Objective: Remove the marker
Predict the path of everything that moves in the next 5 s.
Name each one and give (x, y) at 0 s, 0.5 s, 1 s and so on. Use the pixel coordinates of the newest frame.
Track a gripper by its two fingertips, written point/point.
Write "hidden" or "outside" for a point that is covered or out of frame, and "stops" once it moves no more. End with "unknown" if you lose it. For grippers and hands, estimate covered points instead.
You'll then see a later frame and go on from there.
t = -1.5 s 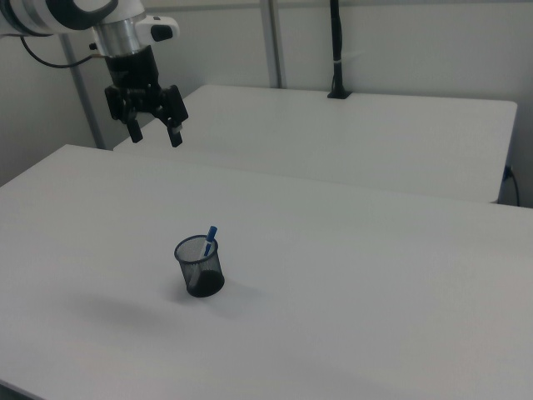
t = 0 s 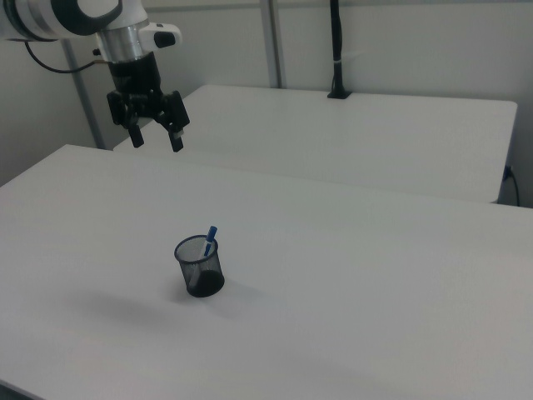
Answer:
gripper: (179, 150)/(142, 146) (179, 151)/(143, 148) (177, 153)/(141, 150) (173, 158)/(136, 155) (175, 157)/(139, 154) (188, 158)/(153, 154) (224, 176)/(188, 171) (208, 193)/(174, 187) (211, 206)/(179, 201) (221, 207)/(191, 202) (223, 206)/(194, 200)

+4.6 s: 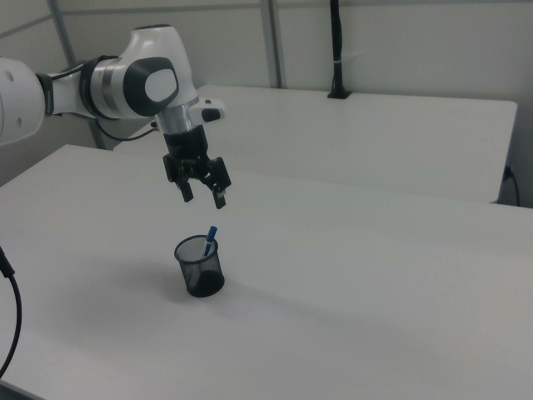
blue and white marker: (202, 258) (202, 258) (203, 258) (203, 259) (203, 259) (204, 251) (192, 231) (171, 201) (129, 235) (138, 256) (160, 273)
gripper: (222, 207)/(192, 201) (223, 206)/(194, 200) (231, 221)/(204, 214) (226, 233)/(209, 229) (220, 239)/(211, 236) (217, 236)/(211, 234) (210, 199)/(205, 198) (179, 172)/(173, 171) (131, 203)/(126, 202) (133, 237)/(127, 235) (157, 217)/(135, 213)

